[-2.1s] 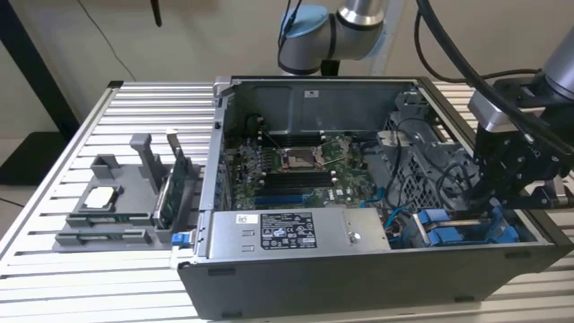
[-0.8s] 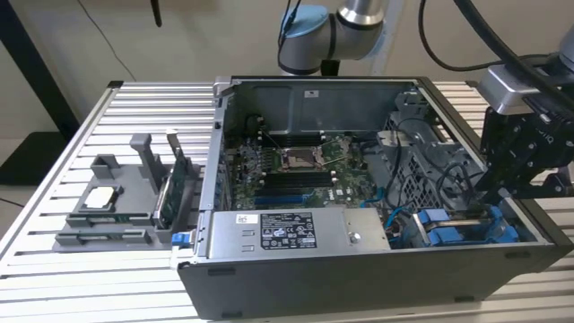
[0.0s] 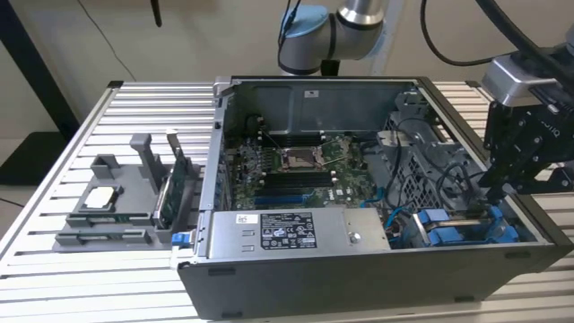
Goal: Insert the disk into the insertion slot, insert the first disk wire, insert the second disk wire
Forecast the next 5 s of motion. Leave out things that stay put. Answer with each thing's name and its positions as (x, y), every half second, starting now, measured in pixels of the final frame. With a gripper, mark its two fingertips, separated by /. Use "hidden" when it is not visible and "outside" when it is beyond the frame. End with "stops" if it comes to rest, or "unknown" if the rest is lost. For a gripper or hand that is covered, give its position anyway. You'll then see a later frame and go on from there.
gripper: (487, 186)/(495, 196) (489, 184)/(496, 195) (489, 184)/(497, 194) (489, 183)/(497, 194) (490, 183)/(497, 194) (491, 182)/(498, 193) (492, 180)/(500, 191) (493, 180)/(501, 191) (497, 179)/(506, 190) (503, 178)/(511, 188) (505, 178)/(514, 189)

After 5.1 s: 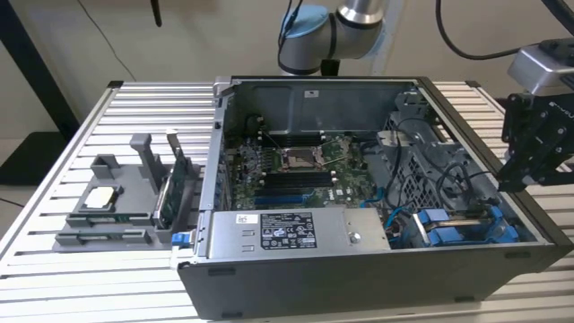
black disk wire: (476, 178) (476, 178) (477, 177) (477, 177) (477, 175) (475, 173) (469, 172) (462, 170) (455, 170) (450, 170) (446, 170)
gripper: (505, 178)/(514, 189) (504, 180)/(512, 190) (503, 181)/(510, 191) (505, 184)/(508, 188) (504, 183)/(507, 187) (503, 181)/(506, 184) (495, 179)/(498, 183) (489, 178)/(491, 181) (481, 176)/(484, 180) (475, 176)/(477, 180) (469, 176)/(472, 180)

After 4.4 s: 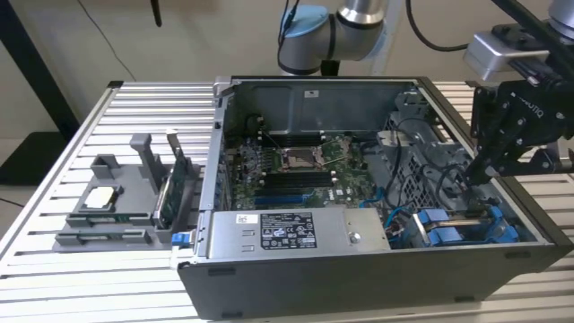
black disk wire: (450, 170) (447, 170) (445, 170) (445, 170) (444, 171) (444, 172) (444, 172) (443, 174) (442, 175) stops
gripper: (476, 176)/(478, 180) (470, 176)/(473, 180) (468, 176)/(471, 180) (468, 177)/(470, 181) (466, 179)/(469, 183) (465, 180)/(468, 184) (465, 180)/(468, 184) (464, 182)/(467, 185) (463, 184)/(466, 187) (462, 186)/(464, 190) (460, 189)/(462, 193)

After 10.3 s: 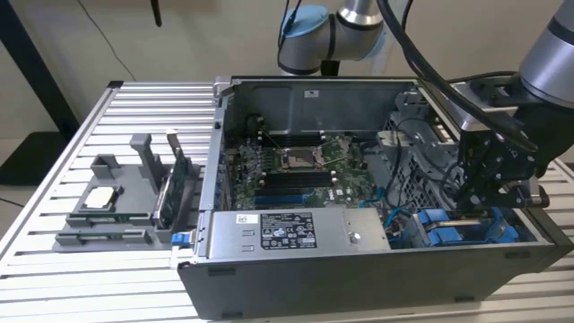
gripper: (463, 202)/(465, 206) (463, 203)/(465, 207) (464, 204)/(466, 207) (464, 204)/(466, 208) (463, 205)/(466, 208) (463, 206)/(465, 210) (462, 202)/(467, 211) (465, 198)/(470, 207) (466, 195)/(472, 204) (468, 192)/(474, 201) (470, 189)/(476, 199)

